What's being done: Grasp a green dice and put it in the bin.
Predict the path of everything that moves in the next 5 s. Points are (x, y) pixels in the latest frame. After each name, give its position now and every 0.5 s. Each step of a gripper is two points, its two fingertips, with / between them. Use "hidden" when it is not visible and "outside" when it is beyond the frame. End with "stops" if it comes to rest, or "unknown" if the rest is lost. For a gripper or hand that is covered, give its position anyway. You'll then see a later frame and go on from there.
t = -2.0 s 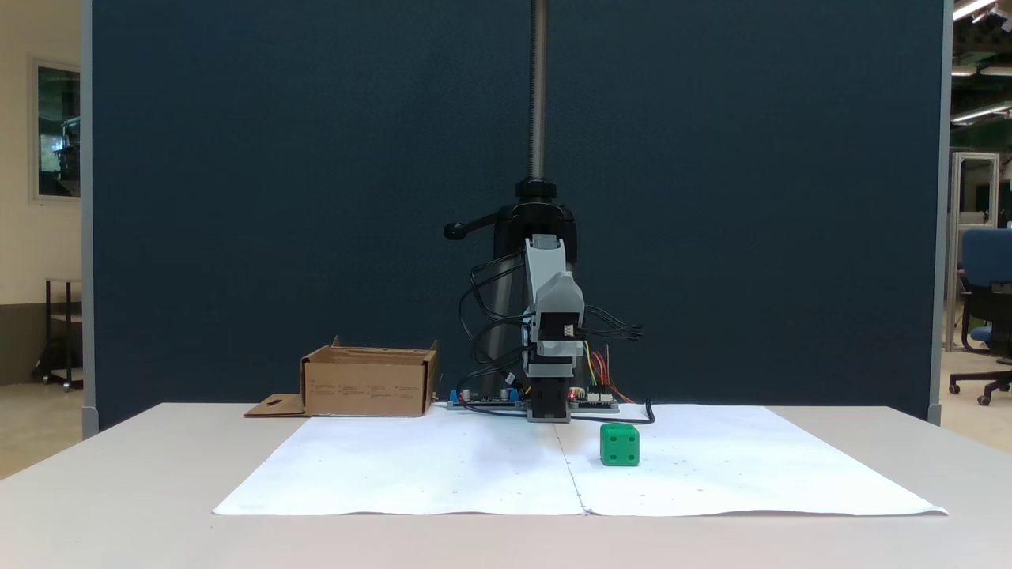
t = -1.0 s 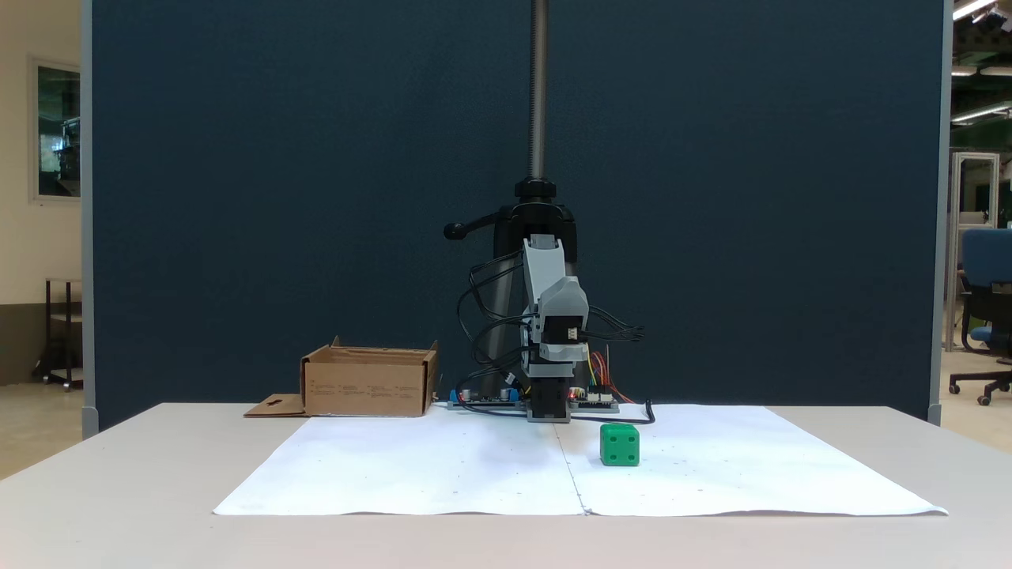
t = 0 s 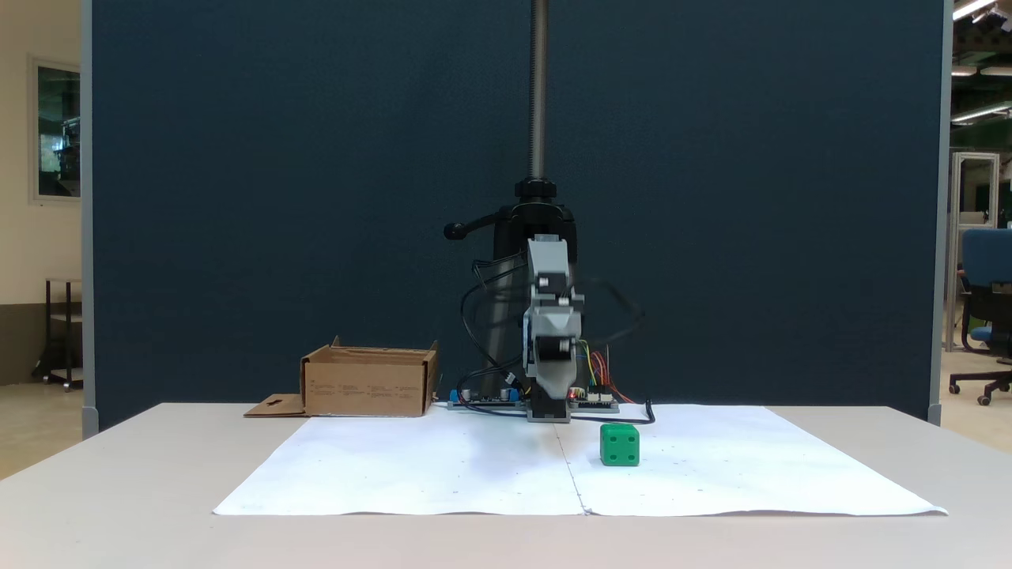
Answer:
gripper: (565, 308)/(566, 358) (586, 356)/(580, 383) (598, 382)/(590, 387) (607, 397)/(605, 397) (618, 424)/(615, 418) (624, 444)/(620, 436) (625, 451)/(623, 441) (636, 468)/(631, 455) (641, 471)/(637, 460) (640, 475)/(636, 464) (640, 479)/(638, 472)

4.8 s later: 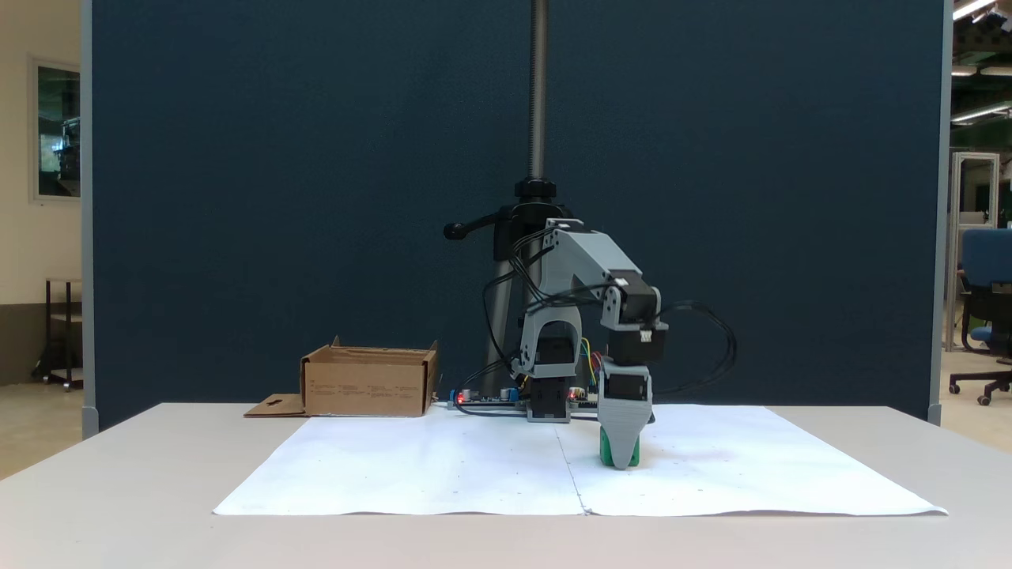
green dice: (620, 446) (620, 446) (514, 381) (417, 327) (364, 319) (370, 324) (381, 324) hidden hidden hidden hidden
gripper: (642, 481)/(638, 469) (640, 479)/(638, 472) (522, 394)/(538, 402) (369, 305)/(390, 324) (313, 299)/(332, 316) (332, 315)/(351, 327) (340, 323)/(364, 336) (324, 313)/(356, 332) (292, 219)/(311, 261) (435, 168)/(445, 226) (549, 318)/(550, 364)

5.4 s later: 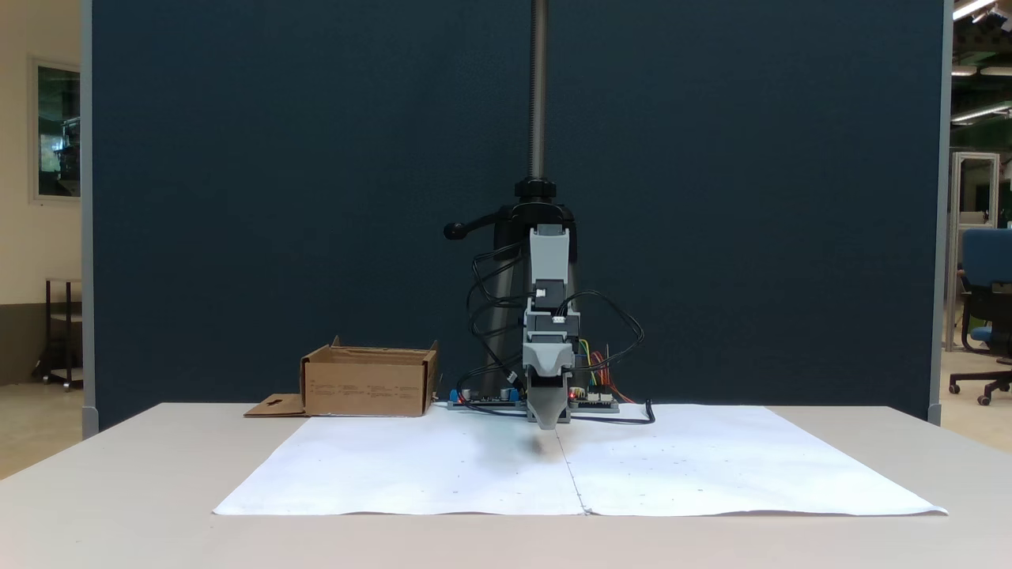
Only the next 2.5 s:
gripper: (552, 359)/(553, 403) (575, 326)/(574, 376) (568, 267)/(570, 317) (561, 266)/(563, 317) stops

